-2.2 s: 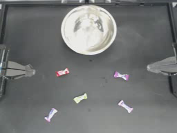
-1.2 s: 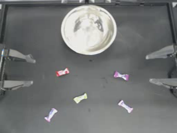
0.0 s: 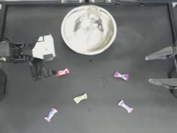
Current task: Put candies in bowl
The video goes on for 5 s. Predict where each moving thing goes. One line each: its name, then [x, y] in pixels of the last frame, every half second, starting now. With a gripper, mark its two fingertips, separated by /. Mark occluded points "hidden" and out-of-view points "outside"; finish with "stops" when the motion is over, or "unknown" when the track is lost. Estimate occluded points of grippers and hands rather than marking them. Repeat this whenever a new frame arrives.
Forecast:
red wrapped candy: [62, 72] [62, 72] [62, 72] [62, 72] [64, 70] [66, 69] hidden [86, 28] [84, 37] stops
left gripper: [53, 56]/[57, 73] [60, 60]/[62, 77] [64, 64]/[65, 79] [64, 68]/[64, 76] [65, 69]/[66, 71] [73, 54]/[73, 57] [83, 31]/[83, 34] [87, 22]/[89, 28] [87, 20]/[90, 34] [72, 30]/[75, 46] [57, 40]/[59, 57]
right gripper: [145, 59]/[149, 81] [145, 59]/[149, 81] [145, 59]/[149, 81] [145, 59]/[149, 81] [146, 58]/[150, 80] [147, 58]/[150, 80] [146, 59]/[150, 81] [146, 59]/[150, 81] [146, 60]/[150, 81] [148, 57]/[151, 78] [151, 55]/[153, 75]

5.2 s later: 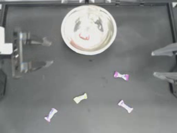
purple wrapped candy: [121, 76] [121, 76] [121, 76] [121, 76] [121, 76] [121, 76] [121, 77] [117, 69] [109, 45] [97, 28] [91, 29]
left gripper: [51, 44]/[53, 62] [47, 52]/[48, 70] [44, 54]/[45, 73] [44, 54]/[44, 73] [43, 55]/[44, 73] [42, 55]/[43, 73] [42, 56]/[43, 74] [42, 56]/[43, 74] [42, 57]/[43, 75] [44, 58]/[45, 76] [45, 58]/[45, 76]
right gripper: [152, 54]/[154, 74] [147, 52]/[148, 71] [132, 55]/[130, 70] [125, 61]/[124, 77] [121, 66]/[120, 81] [120, 69]/[119, 81] [120, 75]/[120, 79] [115, 68]/[115, 70] [107, 43]/[107, 46] [95, 25]/[94, 29] [92, 25]/[90, 31]

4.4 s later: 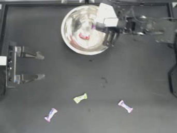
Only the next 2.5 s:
purple wrapped candy: [99, 27] [93, 29] [88, 28] [85, 26] stops
left gripper: [44, 58]/[45, 76] [45, 58]/[45, 76] [45, 58]/[45, 75] [44, 57]/[45, 75] [42, 56]/[43, 74] [40, 61]/[40, 79]
right gripper: [96, 25]/[95, 28] [93, 25]/[91, 30] [91, 22]/[88, 31] [102, 25]/[98, 42] [124, 38]/[122, 58] [142, 47]/[143, 67]

